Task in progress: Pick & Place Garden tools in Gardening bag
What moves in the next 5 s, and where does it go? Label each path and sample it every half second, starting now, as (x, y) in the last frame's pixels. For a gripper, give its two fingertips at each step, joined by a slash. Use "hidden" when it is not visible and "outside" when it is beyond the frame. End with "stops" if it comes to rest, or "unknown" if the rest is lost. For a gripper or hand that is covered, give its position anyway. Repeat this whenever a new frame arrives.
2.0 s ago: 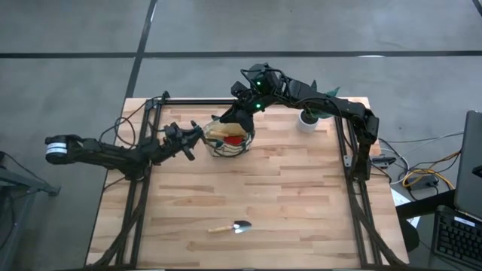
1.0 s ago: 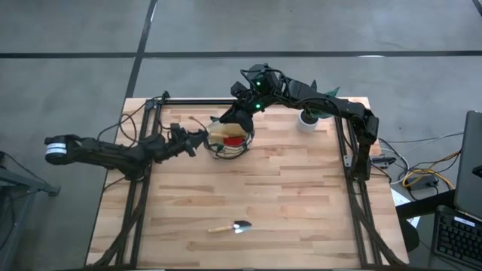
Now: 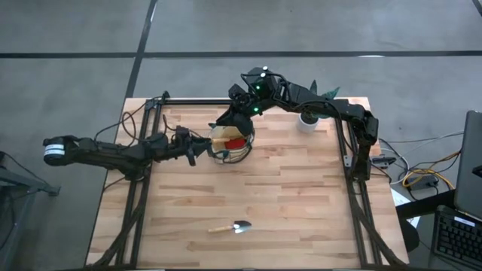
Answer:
robot's left gripper: (211, 139)/(212, 143) (213, 145)/(214, 148) (211, 142)/(212, 147) (210, 144)/(210, 148) (209, 149)/(210, 152) (208, 148)/(210, 149) (207, 145)/(209, 144) (206, 146)/(207, 144) (204, 137)/(204, 137) (203, 146)/(199, 149) (203, 176)/(202, 182)
robot's right gripper: (217, 124)/(217, 123) (216, 124)/(216, 122) (216, 128)/(216, 126) (215, 134)/(215, 132) (215, 134)/(215, 133) (215, 134)/(215, 132) (215, 134)/(215, 132) (215, 134)/(215, 132) (215, 133)/(215, 131) (218, 142)/(218, 141) (216, 159)/(216, 157)

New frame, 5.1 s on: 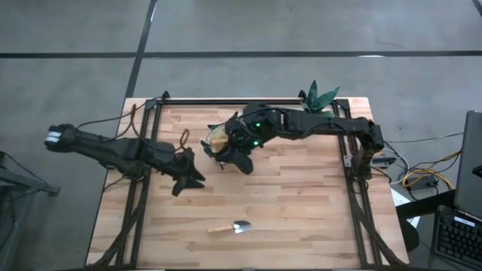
garden trowel with wooden handle: (230, 227) (230, 227) (230, 227) (231, 226) (231, 225) (233, 220) (239, 203) (235, 154) (229, 138) (228, 131) (227, 127)
robot's left gripper: (204, 180)/(203, 186) (214, 201)/(214, 208) (218, 219)/(219, 225) (226, 224)/(227, 232) (226, 224)/(227, 232) (227, 224)/(227, 227) (234, 211)/(234, 214) (232, 158)/(233, 160) (223, 136)/(224, 139) (224, 134)/(225, 136) (224, 131)/(225, 133)
robot's right gripper: (216, 160)/(216, 158) (224, 163)/(224, 160) (235, 186)/(235, 183) (239, 196)/(238, 193) (238, 195)/(238, 191) (242, 185)/(241, 182) (249, 171)/(249, 168) (245, 131)/(246, 129) (243, 117)/(244, 116) (248, 124)/(250, 123) (250, 128)/(251, 126)

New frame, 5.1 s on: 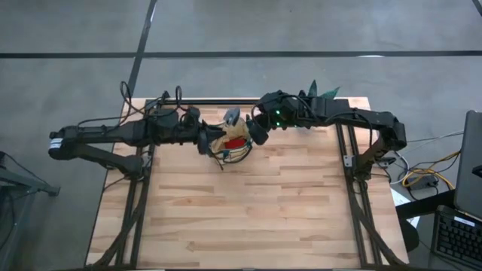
garden trowel with wooden handle: (227, 126) (223, 111) (224, 116) (226, 125) (227, 119) (220, 111) (216, 114) (216, 124) (220, 137) stops
robot's left gripper: (223, 129)/(224, 131) (219, 116)/(221, 116) (222, 123)/(223, 121) (223, 130)/(223, 128) (224, 127)/(224, 125) (215, 118)/(215, 118) (215, 120)/(215, 120) (212, 124)/(212, 127) (215, 140)/(215, 143) (219, 144)/(218, 147) (217, 144)/(217, 147)
robot's right gripper: (251, 122)/(252, 120) (247, 106)/(247, 103) (236, 131)/(236, 128) (232, 152)/(232, 143) (224, 147)/(230, 133) (213, 138)/(218, 132) (212, 159)/(214, 153) (226, 143)/(231, 136) (226, 134)/(233, 126) (225, 132)/(230, 127) (225, 128)/(225, 128)

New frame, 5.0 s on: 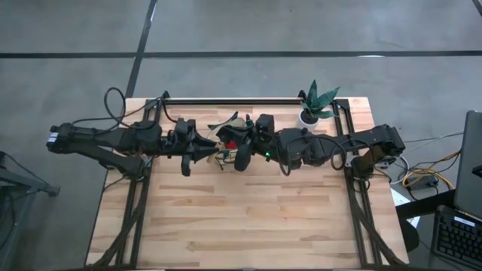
robot's left gripper: (217, 144)/(217, 147) (213, 148)/(213, 154) (202, 139)/(202, 143) (201, 137)/(201, 139) (201, 137)/(202, 139) (201, 137)/(202, 139) (201, 137)/(202, 139) (203, 138)/(204, 140) (203, 139)/(204, 142) stops
robot's right gripper: (225, 128)/(225, 128) (226, 128)/(226, 128) (230, 153)/(230, 153) (231, 151)/(231, 151) (231, 139)/(231, 139) (234, 145)/(234, 145) (235, 144)/(235, 144) (235, 147)/(237, 139) (241, 154)/(243, 148) (242, 158)/(243, 152) (241, 155)/(242, 148)

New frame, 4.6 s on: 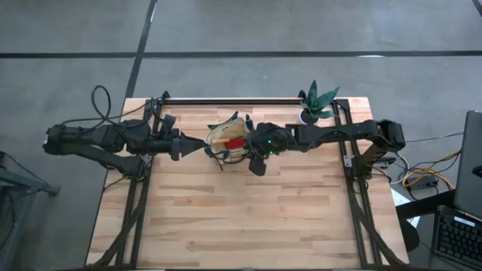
robot's left gripper: (203, 140)/(204, 142) (201, 143)/(203, 146) (201, 146)/(201, 146) (177, 137)/(177, 138) (171, 142)/(171, 143) (170, 147)/(170, 148) (173, 146)/(173, 147) (183, 151)/(184, 152) (189, 157)/(189, 158) stops
robot's right gripper: (241, 157)/(243, 151) (241, 156)/(242, 149) (241, 158)/(241, 157) (259, 155)/(259, 155) (264, 162)/(264, 162) (266, 168)/(266, 168) (293, 160)/(293, 160) (303, 162)/(303, 162) stops

